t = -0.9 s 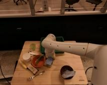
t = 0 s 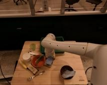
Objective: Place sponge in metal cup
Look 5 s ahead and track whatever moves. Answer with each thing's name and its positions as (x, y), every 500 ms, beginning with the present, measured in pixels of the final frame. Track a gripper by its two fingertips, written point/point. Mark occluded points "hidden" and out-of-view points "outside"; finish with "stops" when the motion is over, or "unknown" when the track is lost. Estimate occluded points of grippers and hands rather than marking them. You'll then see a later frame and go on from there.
robot's right gripper: (50, 58)/(49, 58) (50, 58)/(49, 58) (53, 59)/(48, 58) (56, 59)/(44, 58) stops

